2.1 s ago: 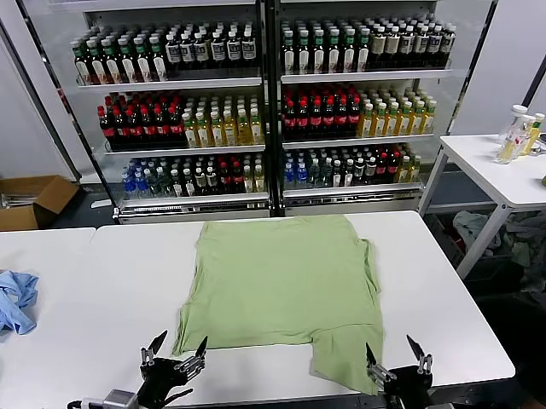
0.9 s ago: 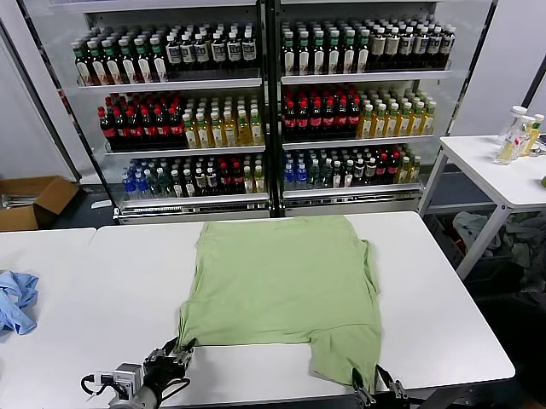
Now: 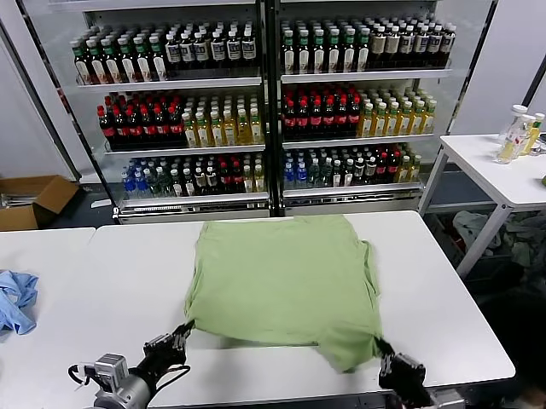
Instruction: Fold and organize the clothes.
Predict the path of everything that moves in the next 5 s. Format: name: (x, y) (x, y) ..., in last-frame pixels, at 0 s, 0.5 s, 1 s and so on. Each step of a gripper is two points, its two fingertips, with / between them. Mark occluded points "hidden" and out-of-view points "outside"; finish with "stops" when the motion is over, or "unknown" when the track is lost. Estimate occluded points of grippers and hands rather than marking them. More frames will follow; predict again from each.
light green shirt: (285, 285) (286, 267) (285, 262) (283, 260) (283, 260) (283, 260) (288, 268) (293, 277) (294, 306) (296, 313) (296, 313)
robot's left gripper: (191, 324)/(193, 324) (189, 300)/(191, 300) (194, 277)/(195, 277) (203, 272)/(205, 272) (191, 277)/(209, 279) (183, 284)/(207, 286) (193, 289)/(199, 289) (198, 306)/(200, 306) (188, 347)/(191, 347) (166, 330)/(188, 330) (161, 289)/(193, 289)
robot's right gripper: (387, 322)/(384, 322) (390, 277)/(387, 278) (377, 247)/(375, 248) (367, 240)/(360, 243) (387, 264)/(362, 271) (380, 288)/(360, 292) (374, 296)/(370, 297) (383, 321)/(380, 322) (402, 334)/(393, 337) (411, 292)/(382, 299) (383, 254)/(354, 259)

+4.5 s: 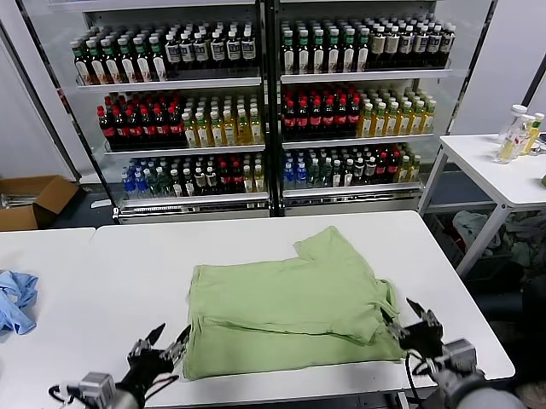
light green shirt: (296, 313) (296, 313) (296, 313) (296, 312) (295, 310) (296, 310) (297, 310) (298, 315) (298, 325) stops
robot's left gripper: (166, 330)/(188, 330) (161, 289)/(193, 289) (181, 269)/(210, 270) (190, 267)/(213, 267) (203, 270)/(208, 270) (206, 262)/(207, 262) (203, 257)/(204, 257) (206, 275)/(208, 275) (203, 303)/(204, 303) (199, 305)/(210, 307) (181, 315)/(213, 316)
robot's right gripper: (411, 292)/(382, 299) (383, 254)/(354, 259) (361, 235)/(335, 240) (350, 241)/(332, 243) (338, 247)/(335, 248) (339, 239)/(337, 239) (358, 232)/(356, 232) (374, 258)/(372, 258) (382, 289)/(380, 290) (384, 296)/(371, 300) (392, 301)/(360, 312)

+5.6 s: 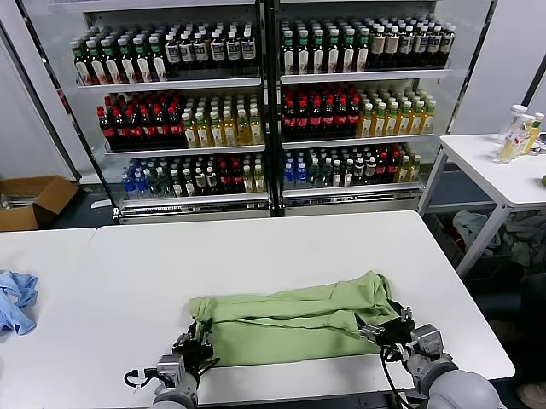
light green shirt: (295, 325) (277, 325) (198, 317) (219, 315) (236, 314) (236, 316) (236, 317) (238, 317) (241, 316) (243, 316) (187, 298)
robot's left gripper: (195, 324)/(210, 323) (188, 317)/(190, 317) (112, 299)/(114, 299) (148, 273)/(150, 273) (223, 273)/(225, 272) (258, 288)/(271, 286) (198, 286)/(226, 283) (181, 301)/(209, 295) (190, 311)/(215, 304) (203, 303)/(210, 300) (201, 293)/(202, 292)
robot's right gripper: (392, 302)/(360, 313) (392, 297)/(360, 308) (389, 289)/(357, 301) (388, 284)/(356, 296) (385, 279)/(354, 292) (385, 276)/(354, 288) (384, 276)/(353, 288) (386, 276)/(355, 288) (387, 275)/(356, 287) (389, 274)/(358, 287) (392, 272)/(360, 284)

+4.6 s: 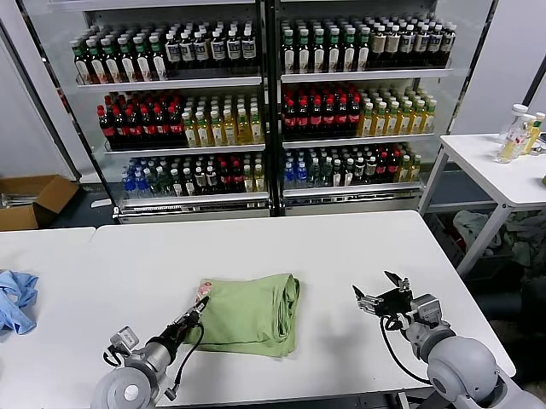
light green shirt: (244, 316) (172, 294) (101, 272) (129, 277) (182, 288) (216, 294) (219, 295) (221, 294) (222, 294) (229, 290) (272, 274)
robot's left gripper: (204, 301)/(209, 298) (193, 290)/(193, 289) (86, 251)/(88, 250) (131, 256)/(133, 255) (215, 273)/(218, 273) (264, 274)/(275, 278) (252, 269)/(280, 277) (179, 272)/(211, 271) (148, 283)/(181, 279) (144, 287)/(177, 282) (149, 287)/(182, 283)
robot's right gripper: (390, 274)/(359, 286) (392, 271)/(360, 283) (390, 271)/(358, 283) (397, 272)/(364, 283) (400, 269)/(367, 280) (401, 266)/(368, 277) (376, 266)/(345, 274) (311, 268)/(283, 270) (272, 274)/(252, 272) (262, 271)/(258, 271) (301, 251)/(299, 251)

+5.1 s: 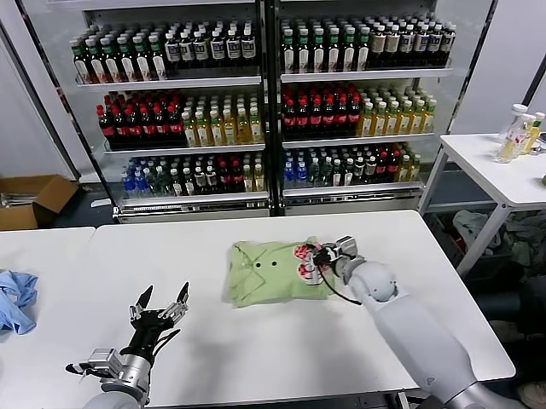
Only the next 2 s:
robot's right gripper: (309, 246)/(306, 247) (339, 230)/(326, 237) (378, 241)/(347, 252) (407, 263)/(370, 271) (414, 268)/(376, 275)

